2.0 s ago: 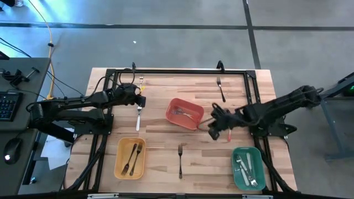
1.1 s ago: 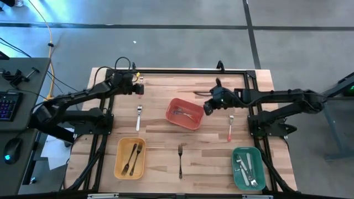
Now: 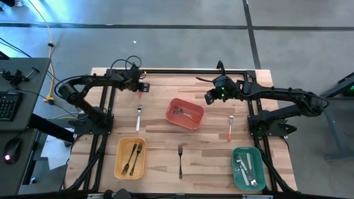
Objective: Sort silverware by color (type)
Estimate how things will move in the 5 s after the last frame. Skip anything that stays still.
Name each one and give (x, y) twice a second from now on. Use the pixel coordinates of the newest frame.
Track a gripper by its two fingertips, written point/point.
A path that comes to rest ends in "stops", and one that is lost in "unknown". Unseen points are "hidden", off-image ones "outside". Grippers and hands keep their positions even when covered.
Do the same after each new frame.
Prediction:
pink-handled fork: (141, 87) (145, 90) (147, 91) (147, 91) (149, 94) (151, 92) (157, 95) (164, 100) (172, 102) (181, 103) (182, 107)
robot's left gripper: (139, 88)/(143, 88) (144, 92)/(144, 92) (146, 90)/(146, 90) (145, 88)/(148, 90) (149, 91)/(149, 91) (152, 91)/(152, 91) (157, 95)/(157, 95) (163, 100)/(163, 100) (180, 104)/(180, 104) (184, 113)/(184, 113) (181, 110)/(180, 112)
robot's right gripper: (207, 92)/(208, 91) (207, 92)/(208, 91) (206, 90)/(207, 90) (206, 89)/(207, 88) (205, 88)/(206, 88) (205, 111)/(206, 110) (205, 118)/(205, 118) (204, 105)/(204, 105) (220, 95)/(220, 95) (221, 95)/(221, 95) (212, 104)/(212, 104)

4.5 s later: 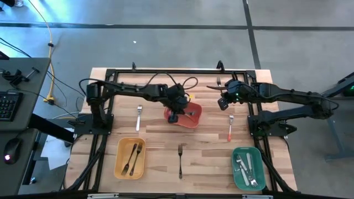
pink-handled fork: (181, 103) (182, 107) (182, 111) stops
black fork: (180, 161) (180, 161) (180, 161) (180, 161) (180, 161) (180, 161) (180, 161) (180, 160) (173, 160) (152, 153) (140, 149)
robot's left gripper: (184, 113)/(184, 113) (181, 110)/(180, 112) (174, 98)/(174, 98) (167, 99)/(167, 99) (163, 100)/(163, 100) (157, 99)/(157, 99) (150, 97)/(150, 97) (140, 100)/(140, 100) (134, 102)/(134, 102) stops
robot's right gripper: (221, 95)/(221, 95) (212, 104)/(212, 104) (197, 134)/(197, 134) (194, 130)/(194, 130) (200, 122)/(200, 122) (189, 143)/(189, 143) (177, 160)/(181, 159) (179, 159)/(183, 159) (172, 159)/(172, 159) (149, 155)/(149, 155) (140, 145)/(140, 145)

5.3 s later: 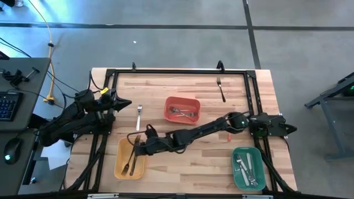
white-handled fork: (139, 118) (139, 118) (139, 118) (139, 118) (139, 118) (139, 118) (139, 118) (139, 118) (139, 118) (139, 118) (155, 109)
robot's left gripper: (132, 102)/(132, 102) (132, 102)/(132, 102) (132, 102)/(132, 102) (132, 102)/(132, 102) (132, 103)/(132, 103) (136, 101)/(136, 101) (139, 102)/(139, 102) (138, 108)/(138, 109) (136, 114)/(140, 114) (139, 114)/(141, 114) (158, 105)/(158, 105)
robot's right gripper: (136, 149)/(136, 149) (139, 152)/(139, 152) (141, 153)/(141, 153) (140, 153)/(142, 153) (149, 136)/(149, 136) (155, 134)/(155, 134) (181, 117)/(181, 117) (206, 107)/(206, 107) (211, 106)/(211, 106) (211, 106)/(211, 106) (204, 108)/(204, 108)

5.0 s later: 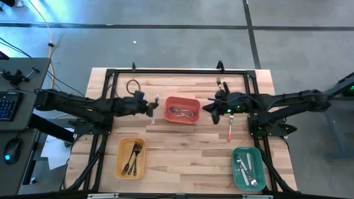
white-handled fork: (155, 109) (163, 103) (163, 102) (170, 105) (208, 126) (230, 146) (241, 166) (241, 171) stops
robot's left gripper: (158, 105)/(158, 105) (165, 99)/(165, 99) (168, 100)/(168, 100) (168, 98)/(167, 99) (166, 98)/(166, 100) (166, 96)/(166, 97) stops
robot's right gripper: (204, 108)/(204, 108) (177, 110)/(178, 107) (160, 109)/(161, 107) (163, 107)/(163, 107) (199, 118)/(199, 118) (237, 159)/(237, 159) (244, 166)/(244, 166) (246, 170)/(247, 169) (245, 179)/(250, 176) (234, 152)/(235, 152) (228, 129)/(234, 129)

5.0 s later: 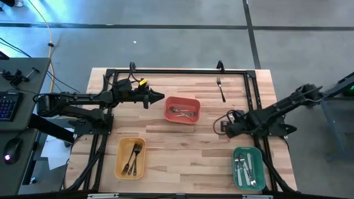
pink-handled fork: (230, 128) (230, 128) (222, 117) (196, 105) (184, 112) stops
black fork: (221, 90) (221, 90) (221, 90) (221, 90) (221, 90) (221, 90) (221, 90) (219, 89) (210, 87) (201, 85) (191, 84)
robot's left gripper: (165, 95)/(165, 97) (164, 96)/(165, 97) (161, 98)/(161, 99) (156, 98)/(156, 98) (154, 96)/(154, 96) (154, 96)/(154, 96) (154, 96)/(154, 96) stops
robot's right gripper: (228, 129)/(234, 129) (230, 126)/(231, 126) (220, 119)/(220, 119) (195, 104)/(195, 104) (182, 110)/(182, 110) (180, 113)/(182, 111) (182, 93)/(182, 93) (213, 90)/(215, 89) (220, 89)/(223, 89) (214, 91)/(214, 91) (189, 83)/(189, 83)

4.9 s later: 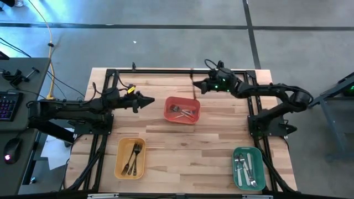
black fork: (193, 84) (184, 85) (179, 86) (179, 87) (177, 89) (165, 105) (145, 139) (142, 146) (139, 152) (136, 158) (136, 158)
robot's left gripper: (155, 100)/(155, 100) (165, 92)/(165, 95) (179, 93)/(178, 97) (182, 91)/(182, 94) (181, 94)/(181, 94) (166, 109)/(166, 109) (143, 150)/(143, 150) (134, 155)/(134, 155) (133, 163)/(133, 163) (130, 163)/(131, 164) (138, 153)/(139, 154)
robot's right gripper: (193, 84)/(193, 84) (180, 89)/(180, 89) (179, 86)/(179, 86) (179, 86)/(179, 86) (180, 87)/(179, 86) (196, 81)/(196, 79) (203, 87)/(203, 87) stops

